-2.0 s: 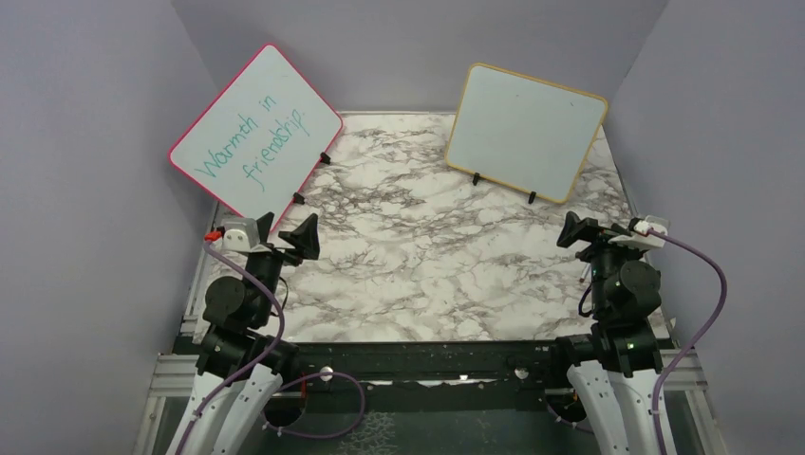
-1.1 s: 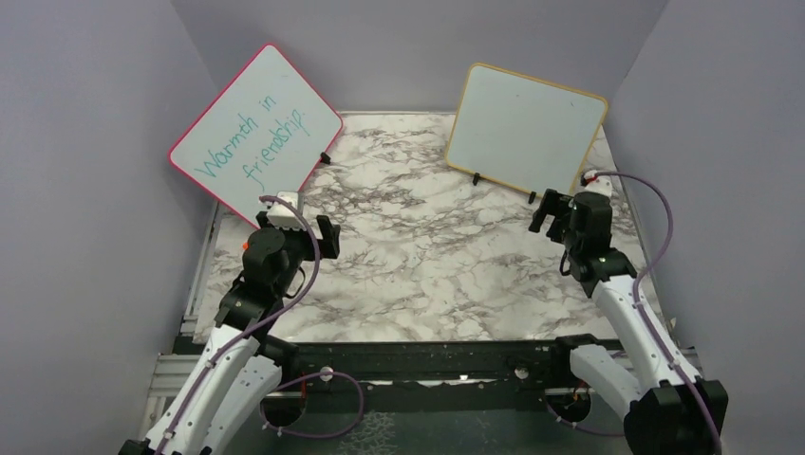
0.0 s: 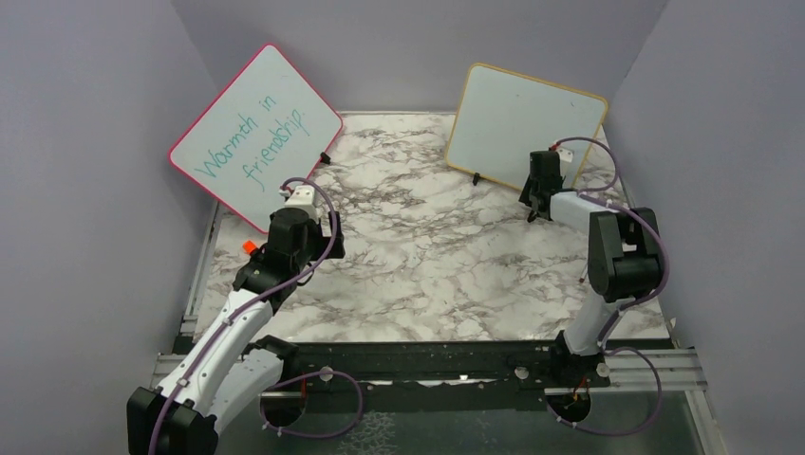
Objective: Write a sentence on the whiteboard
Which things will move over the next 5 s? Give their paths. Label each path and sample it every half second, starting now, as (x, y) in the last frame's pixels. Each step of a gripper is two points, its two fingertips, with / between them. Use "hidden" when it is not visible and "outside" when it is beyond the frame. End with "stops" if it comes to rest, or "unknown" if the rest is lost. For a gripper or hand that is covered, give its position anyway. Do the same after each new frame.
yellow-framed whiteboard: (526, 133) (526, 133) (511, 150) (466, 177) (451, 196) (459, 197) (459, 196) (458, 197) (452, 200) (443, 203) (438, 209)
robot's right gripper: (530, 196)/(542, 200) (532, 193)/(535, 193) (520, 213)/(522, 213) (482, 241)/(485, 241) (473, 260)/(475, 260) (487, 249)/(495, 249) (456, 253)/(471, 251) (419, 252)/(434, 250) (423, 255)/(425, 254) (419, 268)/(422, 267) (420, 276)/(427, 273)

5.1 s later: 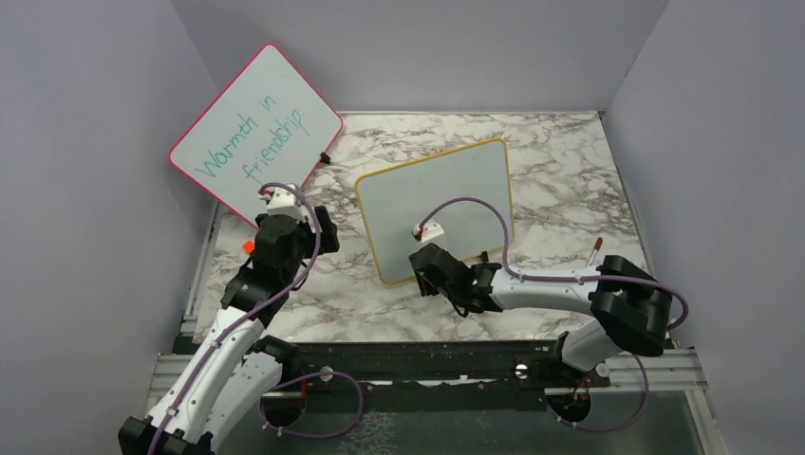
white marker pen: (590, 260) (590, 260) hidden (590, 260) (590, 260) (585, 258) (578, 254) (546, 242) (491, 233) (439, 241) (412, 249)
red-brown marker cap: (597, 244) (597, 244) (597, 244) hidden hidden hidden hidden (522, 211) (484, 208) (420, 222) (386, 234)
robot's left gripper: (295, 228)/(333, 224) (285, 216)/(324, 215) (286, 219)/(326, 218) (290, 221)/(331, 221) (288, 222)/(329, 221) (289, 222)/(329, 221) (302, 223)/(339, 225) (316, 222)/(354, 227) (340, 227)/(373, 229) (358, 239)/(386, 228) (366, 241)/(387, 226)
robot's right gripper: (417, 277)/(430, 271) (433, 251)/(469, 239) (520, 209)/(560, 217) (565, 227)/(598, 246) (582, 243)/(605, 263) (581, 254)/(588, 260) (574, 255)/(576, 257) (545, 235)/(548, 236) (490, 223)/(492, 222) (434, 239)/(436, 237) (402, 255)/(403, 252)

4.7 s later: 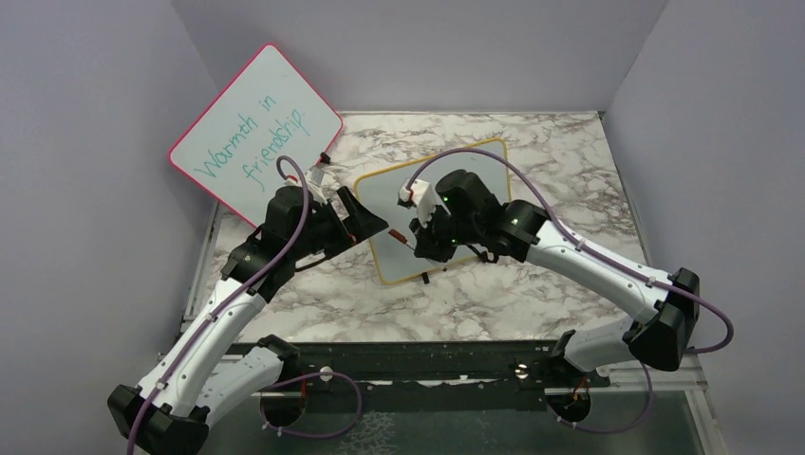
white marker pen: (420, 250) (406, 248) (404, 249) (400, 250) (400, 240) stops
red-brown marker cap: (398, 235) (379, 234) hidden hidden hidden hidden hidden hidden hidden hidden hidden
robot's left gripper: (361, 238)/(386, 223) (370, 242)/(385, 230) (379, 239)/(384, 233) (377, 238)/(378, 236) (373, 229)/(373, 228) stops
robot's right gripper: (416, 253)/(417, 250) (399, 250)/(400, 247) (392, 250)/(394, 247) (391, 253)/(395, 246) (407, 240)/(425, 222) (402, 234)/(414, 223) (396, 233)/(401, 226) (395, 233)/(399, 227) (395, 234)/(398, 229) stops

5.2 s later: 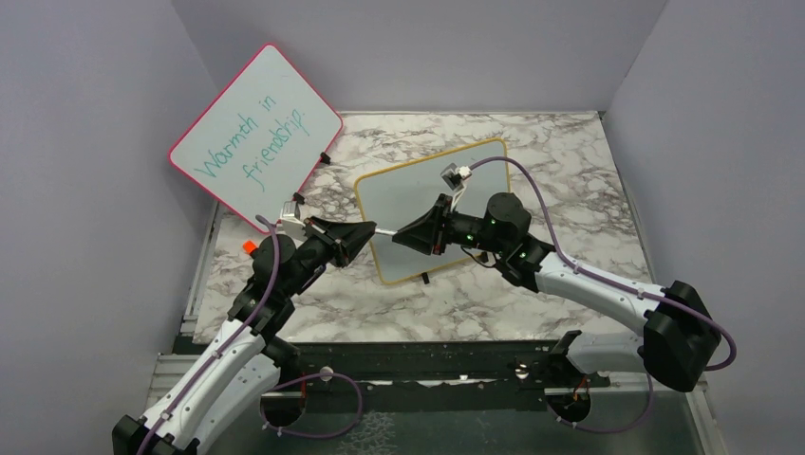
white marker pen: (400, 234) (400, 236) (399, 236) (408, 237) (426, 236) (444, 230) (451, 229) (452, 229) (452, 225) (453, 217) (449, 210)
robot's left gripper: (373, 223)/(373, 222) (374, 225)/(373, 224) (374, 228)/(374, 227) (362, 223)/(362, 222) (350, 232)/(351, 231) (341, 260)/(343, 259) (334, 268)/(336, 268) (330, 271)/(337, 270) (310, 250)/(339, 243) (298, 216)/(336, 215) (330, 175)/(362, 184)
robot's right gripper: (394, 236)/(396, 233) (395, 237)/(397, 235) (397, 238)/(398, 237) (412, 239)/(413, 237) (428, 237)/(430, 235) (446, 232)/(449, 230) (450, 232)/(453, 229) (451, 233)/(453, 230) (452, 228)/(454, 225) (452, 219)/(455, 216) (446, 213)/(449, 210)

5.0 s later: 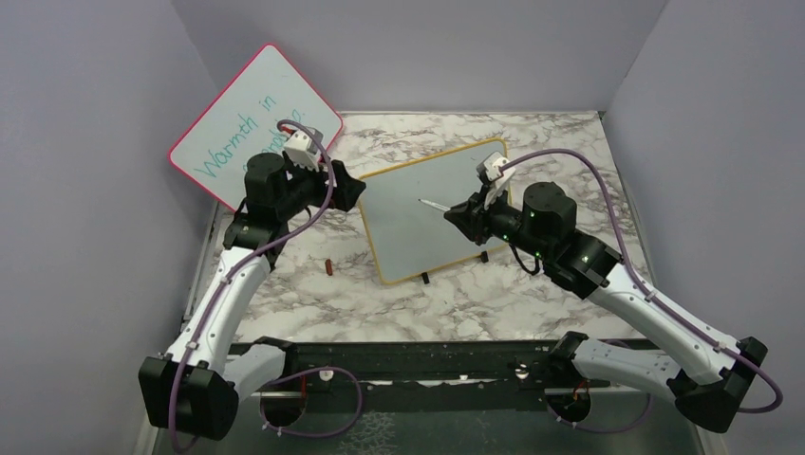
white marker pen: (449, 210) (443, 214) (436, 216) (427, 212) (421, 213) (410, 223) (405, 222) (400, 223) (395, 225) (392, 227) (389, 227)
robot's left gripper: (331, 173)/(363, 182) (352, 172)/(369, 179) (363, 176)/(373, 183) (369, 182)/(371, 184) (370, 191)/(370, 191) stops
robot's right gripper: (445, 213)/(449, 210) (438, 216)/(441, 213) (430, 217)/(433, 214) (421, 214)/(424, 211) (416, 214)/(419, 211) (403, 224)/(406, 220) (397, 222)/(400, 219) (392, 224)/(396, 220) (387, 224)/(391, 221) stops

